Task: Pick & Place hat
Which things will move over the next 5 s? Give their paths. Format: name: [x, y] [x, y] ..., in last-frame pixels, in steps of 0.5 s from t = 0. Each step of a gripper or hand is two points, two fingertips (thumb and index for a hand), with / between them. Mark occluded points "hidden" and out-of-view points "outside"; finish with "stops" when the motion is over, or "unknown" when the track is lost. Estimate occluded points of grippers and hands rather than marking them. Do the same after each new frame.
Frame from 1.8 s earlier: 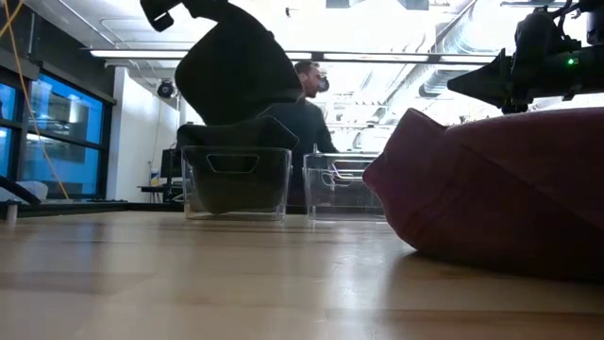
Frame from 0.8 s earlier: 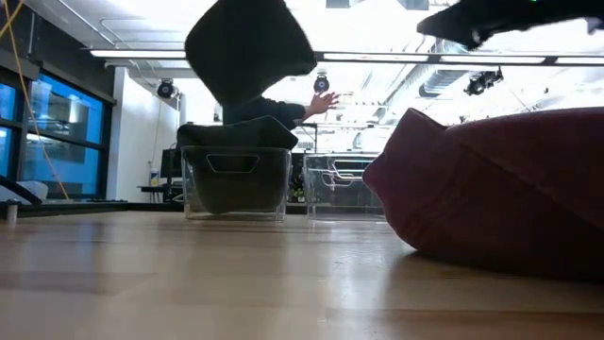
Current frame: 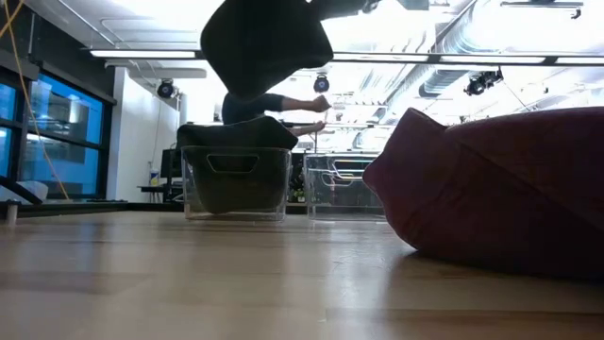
dark green cap: [264, 43] [265, 45] [268, 47] [296, 77] [304, 47] [285, 45] [279, 42] [276, 27] [274, 29] [265, 29] [261, 27]
dark green cap: [237, 163] [237, 163] [237, 163] [240, 168] [258, 174] stops
human hand on the right: [323, 96]/[329, 102] [315, 74]/[326, 76] [319, 69]/[332, 67] [366, 97]/[378, 88] [363, 96]/[376, 86] [356, 97]/[365, 89] outside outside [279, 195]/[277, 203] outside outside
human hand on the left: [319, 121]/[325, 123] [323, 113]/[328, 115] [296, 116]/[303, 113] outside outside outside outside outside outside outside outside
robot's left gripper: outside outside outside outside outside outside outside outside outside outside outside/[287, 3]
robot's right gripper: [297, 18]/[311, 18] [299, 47]/[308, 47] [307, 57]/[307, 57] [310, 59]/[310, 59] [309, 15]/[309, 15] [292, 19]/[292, 19] [286, 15]/[286, 15] outside outside outside outside

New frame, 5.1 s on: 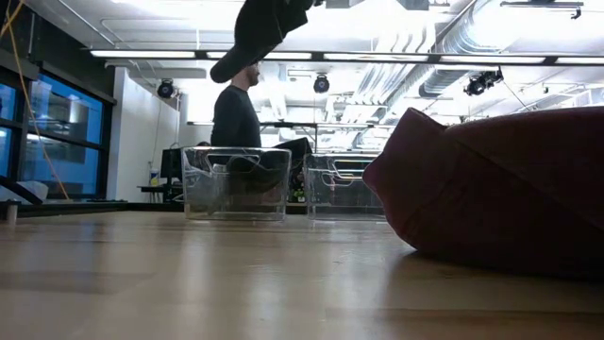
dark green cap: [261, 26] [265, 33] [271, 34] [278, 37] [278, 43] [269, 59] [262, 83] [265, 100] [262, 114] [260, 126] [257, 136]
human hand on the right: outside outside [271, 195]/[268, 204] [273, 194]/[270, 203] [275, 154]/[278, 160] [277, 128]/[282, 131] [277, 129]/[282, 131] outside outside outside outside
robot's left gripper: outside/[285, 1] outside/[283, 2] outside outside outside [256, 26]/[256, 26] [264, 50]/[264, 50] [268, 69]/[268, 69] [259, 94]/[259, 94] [261, 89]/[261, 89] [262, 104]/[262, 104]
robot's right gripper: outside [271, 0]/[271, 0] [278, 3]/[278, 3] [279, 8]/[281, 7] [302, 6]/outside outside [372, 13]/[366, 17] [373, 13]/[366, 17] outside/[386, 6] outside/[394, 6] outside/[394, 6]

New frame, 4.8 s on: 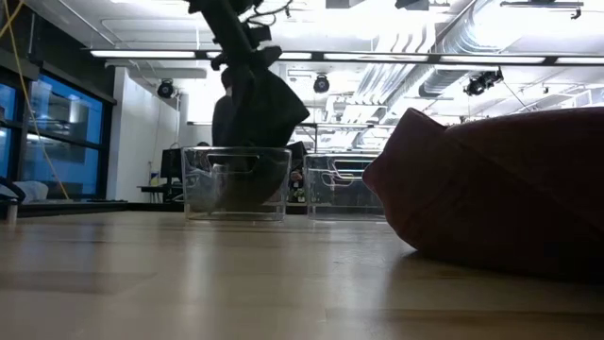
dark green cap: [259, 132] [254, 143] [250, 153] [248, 159] [247, 160] [244, 161] [236, 161] stops
human hand on the right: outside outside outside outside [286, 111]/[298, 110] [293, 103]/[306, 99] [284, 94]/[290, 89] [292, 103]/[304, 104] [302, 109]/[319, 114] [311, 97]/[324, 97] [307, 80]/[314, 76]
robot's left gripper: [263, 92]/[263, 92] [264, 114]/[264, 114] [256, 147]/[256, 147] [269, 143]/[269, 143] [264, 147]/[264, 147] [249, 153]/[249, 153] [235, 158]/[235, 158] [239, 157]/[243, 155] [252, 127]/[268, 116] [260, 86]/[279, 73] [248, 50]/[266, 26]

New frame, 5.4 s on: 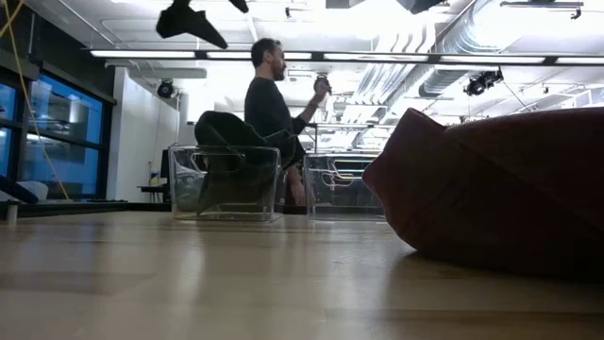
human hand on the right: [321, 81]/[327, 80] [328, 69]/[321, 59] [321, 77]/[327, 78] [306, 87]/[313, 89] [291, 96]/[299, 99] [266, 92]/[272, 91] [274, 129]/[280, 131] [291, 177]/[296, 183] [298, 196]/[303, 204] [301, 193]/[305, 201] [324, 153]/[332, 158]
robot's left gripper: [226, 47]/[245, 14] [205, 37]/outside [197, 94]/[215, 53] [195, 100]/[214, 61] [189, 106]/[208, 70] [189, 106]/[208, 71] [184, 109]/[203, 74] [180, 113]/[199, 78] stops
robot's right gripper: outside/[410, 12] [438, 22]/[421, 38] [468, 77]/[448, 94] [495, 118]/[475, 134] [542, 157]/[526, 167] [564, 168]/[555, 173] [591, 192]/[580, 195] [592, 203]/[582, 210] outside outside outside

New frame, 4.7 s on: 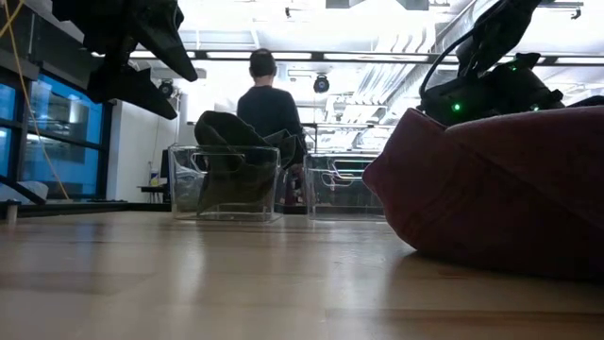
maroon cap: hidden hidden hidden hidden [541, 123] [518, 96] [496, 62] hidden hidden hidden hidden
human hand on the right: [302, 192]/[307, 200] [338, 127]/[349, 130] [260, 48]/[263, 41] [255, 56]/[263, 54] [253, 76]/[265, 80] [204, 54]/[212, 43] [240, 77]/[246, 77] [240, 83]/[247, 82] [241, 89]/[247, 87] [247, 92]/[253, 89] [274, 79]/[281, 74]
human hand on the left: outside outside [256, 109]/[261, 107] [271, 108]/[280, 108] [286, 122]/[297, 125] [267, 100]/[273, 97] [284, 96]/[292, 100] outside outside outside outside
robot's left gripper: [176, 115]/[195, 80] [173, 114]/[192, 82] [160, 106]/[174, 67] [157, 99]/[169, 55] [157, 99]/[170, 55] [157, 99]/[170, 55] [158, 99]/[172, 56] [156, 99]/[170, 55] [157, 99]/[171, 54] [160, 93]/[174, 47] [160, 92]/[173, 45]
robot's right gripper: outside outside outside [568, 146]/[567, 146] [535, 97]/[535, 97] [515, 74]/[515, 74] [485, 14]/[485, 15] outside outside outside outside

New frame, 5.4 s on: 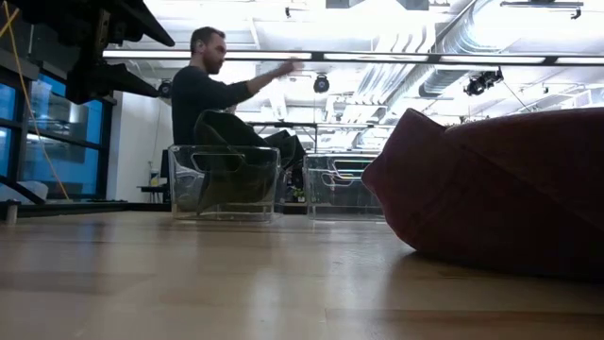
maroon cap: hidden hidden [366, 2] [349, 15] [344, 36] [347, 61] [350, 80] [342, 97] [339, 113] [347, 120] [350, 126]
human hand on the right: [295, 69]/[304, 62] [303, 96]/[307, 83] [310, 107]/[318, 93] [255, 105]/[263, 106] outside outside outside outside outside [308, 105]/[320, 108] [311, 106]/[322, 109]
robot's right gripper: outside outside outside outside outside [365, 23]/[365, 23] [370, 44]/[371, 44] [357, 57]/[357, 57] [356, 73]/[356, 73] [374, 83]/[374, 83] [375, 86]/[375, 87]

